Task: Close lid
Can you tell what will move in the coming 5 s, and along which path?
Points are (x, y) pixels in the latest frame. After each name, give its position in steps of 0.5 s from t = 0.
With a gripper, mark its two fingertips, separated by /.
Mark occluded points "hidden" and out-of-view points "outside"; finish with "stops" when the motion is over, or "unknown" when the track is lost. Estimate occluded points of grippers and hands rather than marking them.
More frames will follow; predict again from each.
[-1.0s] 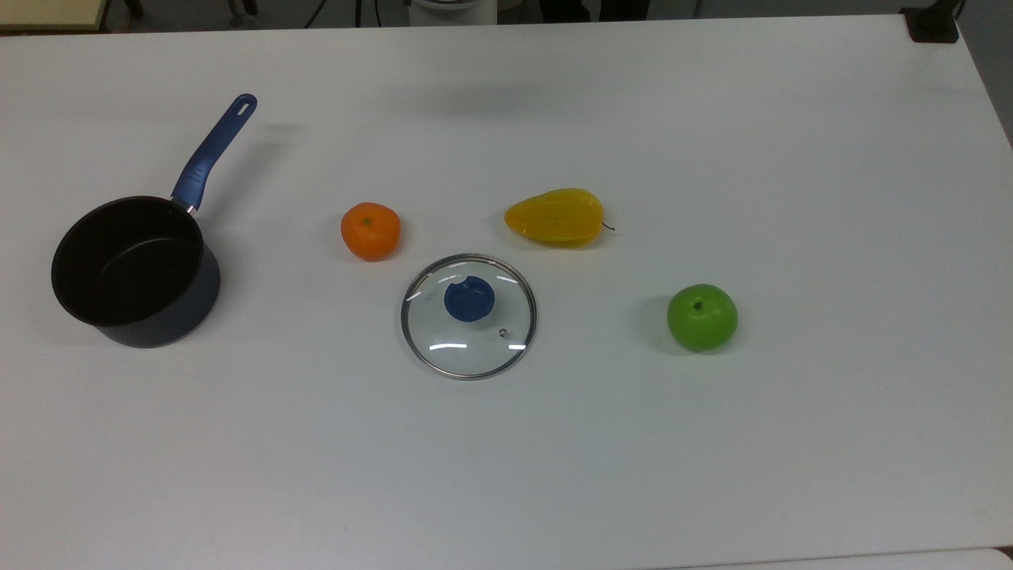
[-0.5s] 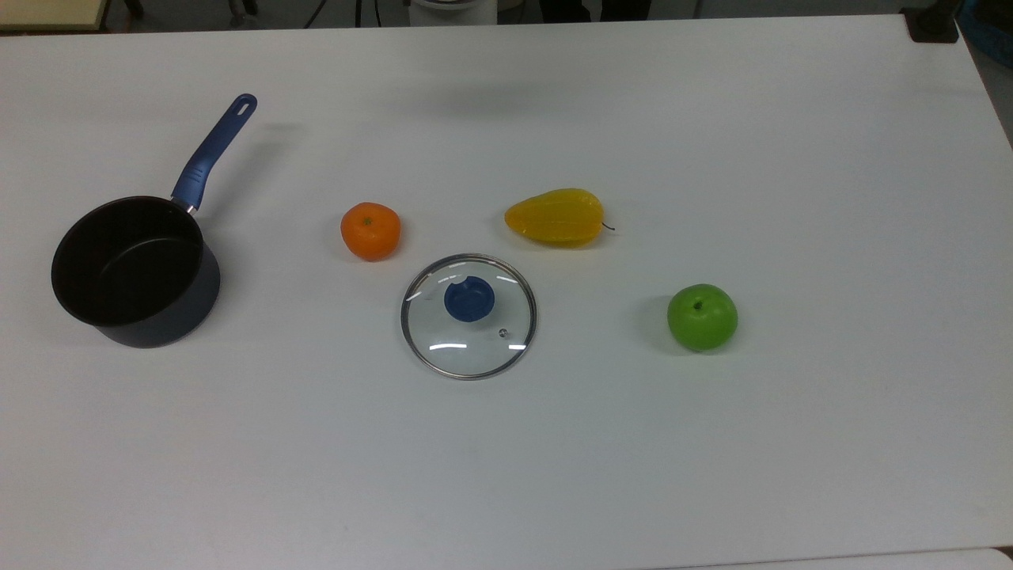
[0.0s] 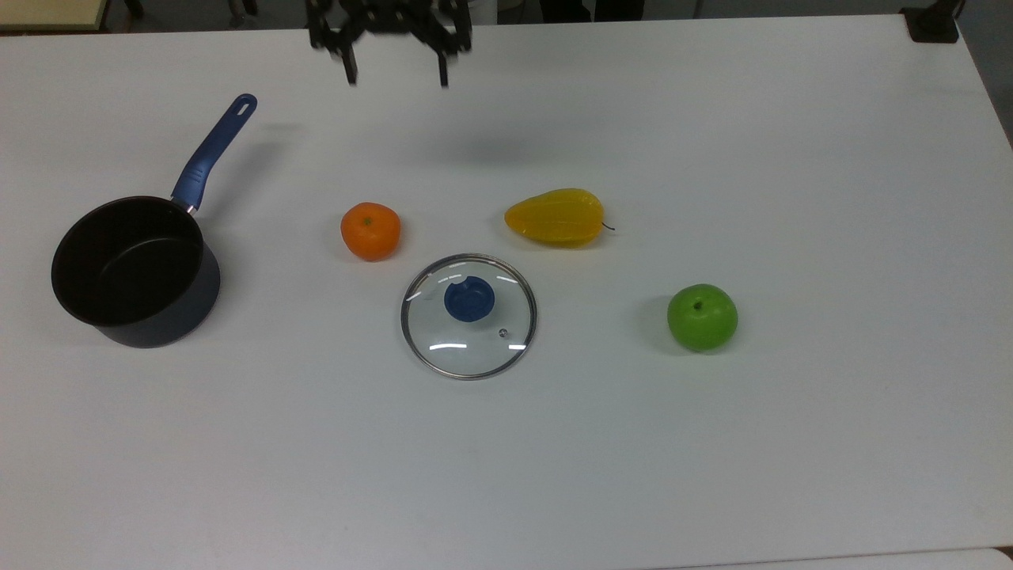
glass lid with blue knob: (469, 315) (469, 315) (469, 315) (470, 316) (469, 316) (432, 308) (287, 273) (142, 240) (115, 245) (123, 256) (118, 263)
gripper: (357, 81)/(440, 83) (412, 219)/(488, 216) (425, 290)/(497, 286) (438, 300)/(508, 295) (449, 304)/(498, 301) (426, 293)/(477, 294) (252, 250)/(306, 262) (104, 206)/(153, 225) (74, 214)/(120, 234) (87, 224)/(131, 243) (83, 237)/(126, 257)

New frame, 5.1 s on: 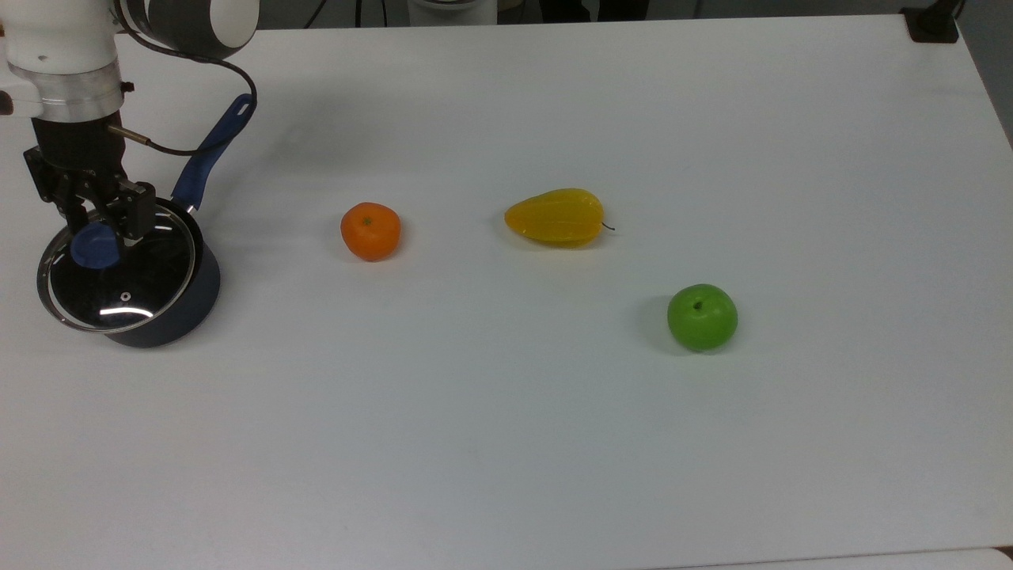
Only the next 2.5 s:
gripper: (83, 237)/(127, 257) (88, 235)/(131, 254) (96, 231)/(140, 250) (87, 222)/(146, 248) (142, 217)/(215, 243) (312, 100)/(399, 112)

